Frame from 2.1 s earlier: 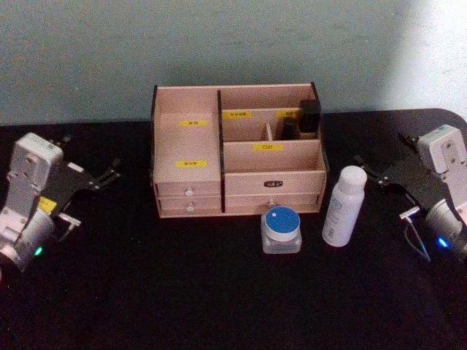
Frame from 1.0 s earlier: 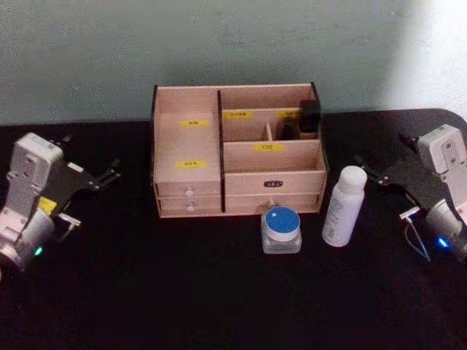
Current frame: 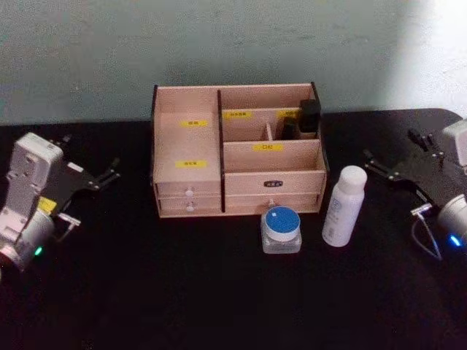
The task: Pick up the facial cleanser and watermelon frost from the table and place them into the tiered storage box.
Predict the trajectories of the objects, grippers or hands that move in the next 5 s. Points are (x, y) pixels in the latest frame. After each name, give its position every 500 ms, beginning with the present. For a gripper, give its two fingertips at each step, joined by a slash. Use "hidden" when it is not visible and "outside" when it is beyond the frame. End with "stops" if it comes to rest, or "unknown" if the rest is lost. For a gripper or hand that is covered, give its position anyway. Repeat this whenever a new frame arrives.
robot's right gripper: (369, 152)/(413, 131) (384, 161)/(428, 140) (386, 180)/(430, 158) (378, 197)/(421, 174) (356, 213)/(395, 188) (342, 218)/(378, 193) (337, 214)/(373, 190) (332, 211)/(368, 186) (331, 210)/(366, 186) (332, 210)/(366, 186) (338, 205)/(359, 190)

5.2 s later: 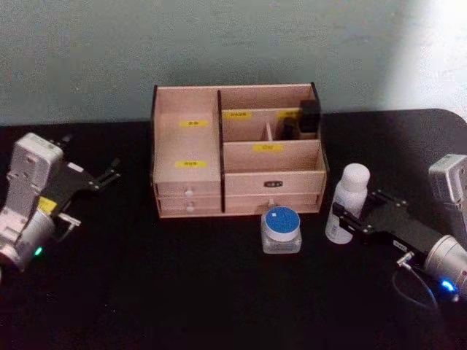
white spray bottle: (347, 204) (350, 197) (353, 191) (355, 179) (342, 169) (321, 161) (308, 148) (302, 135) (291, 123) (282, 111) (275, 100)
robot's right gripper: (338, 204)/(359, 190) (338, 204)/(359, 190) (342, 195)/(364, 181) (346, 179)/(367, 163) (333, 171)/(353, 154) (310, 162)/(329, 144) (298, 150)/(317, 132) (293, 137)/(311, 119) (282, 124)/(300, 106) (272, 111)/(291, 95) (266, 100)/(285, 84)

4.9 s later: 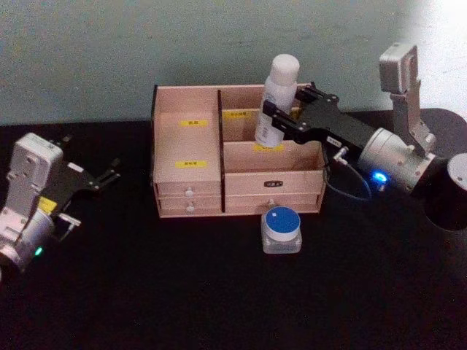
white spray bottle: (277, 101) (270, 94) (261, 92) (255, 93) (250, 97) (250, 101) (250, 103) (251, 113) (250, 120) stops
robot's right gripper: (268, 102)/(287, 86) (260, 94)/(279, 79) (251, 93)/(270, 78) (246, 92)/(265, 77) (240, 97)/(258, 82) (240, 101)/(258, 87) (240, 102)/(258, 88) (238, 103)/(260, 86) (235, 107)/(266, 83) (235, 107)/(266, 83) (241, 100)/(273, 75)

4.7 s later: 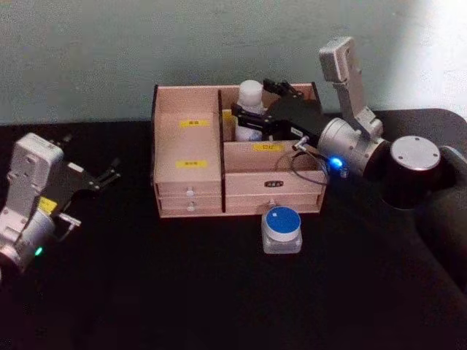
robot's right gripper: (235, 105)/(266, 81) (249, 100)/(283, 73) (276, 122)/(310, 92) (285, 162)/(317, 128) (289, 204)/(317, 169) (287, 228)/(313, 194) (281, 232)/(307, 200) (276, 234)/(301, 202) (273, 235)/(299, 204) (272, 234)/(297, 204) (271, 238)/(296, 208)

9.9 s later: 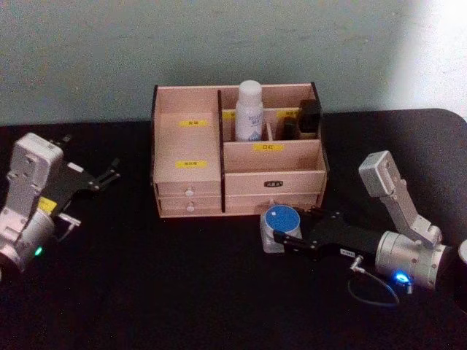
clear jar with blue lid: (281, 229) (279, 225) (278, 222) (263, 214) (248, 205) (232, 190) (216, 179) (204, 166) (195, 153) (194, 148) (193, 143)
robot's right gripper: (277, 232)/(295, 211) (277, 228)/(294, 206) (276, 226)/(292, 202) (264, 220)/(279, 194) (247, 211)/(261, 184) (231, 195)/(245, 168) (215, 183)/(229, 157) (200, 168)/(215, 143) (190, 154)/(206, 132) (189, 146)/(206, 125) (188, 144)/(205, 124)

